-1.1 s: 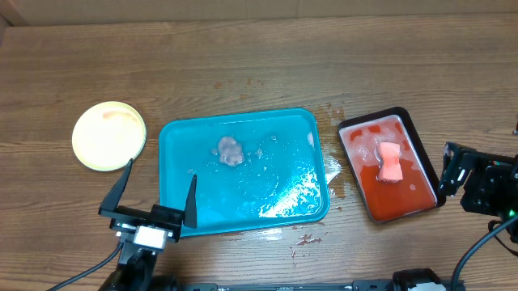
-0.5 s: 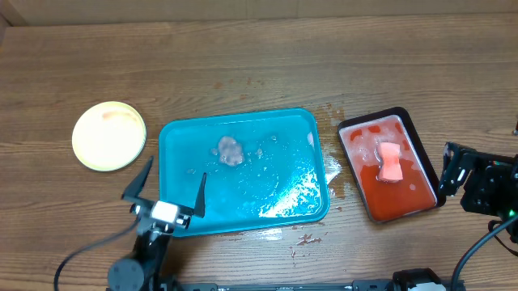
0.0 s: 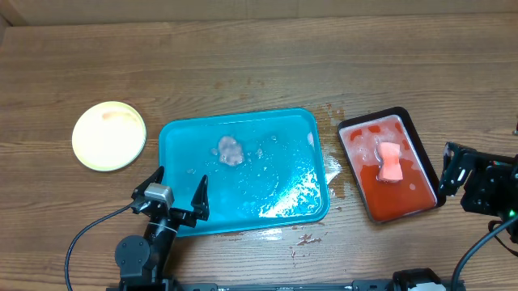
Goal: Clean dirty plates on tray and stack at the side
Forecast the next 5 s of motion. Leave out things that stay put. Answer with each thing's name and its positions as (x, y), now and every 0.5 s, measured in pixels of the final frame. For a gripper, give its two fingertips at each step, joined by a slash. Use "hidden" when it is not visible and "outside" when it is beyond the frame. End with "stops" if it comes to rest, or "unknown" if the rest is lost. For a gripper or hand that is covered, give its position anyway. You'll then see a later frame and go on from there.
robot's right gripper: (446, 146)/(515, 156) (446, 146)/(515, 156) (446, 146)/(515, 156) (446, 145)/(514, 155) (435, 135)/(497, 138) (384, 158)/(425, 150) (367, 166)/(406, 153) (355, 174)/(395, 160) stops

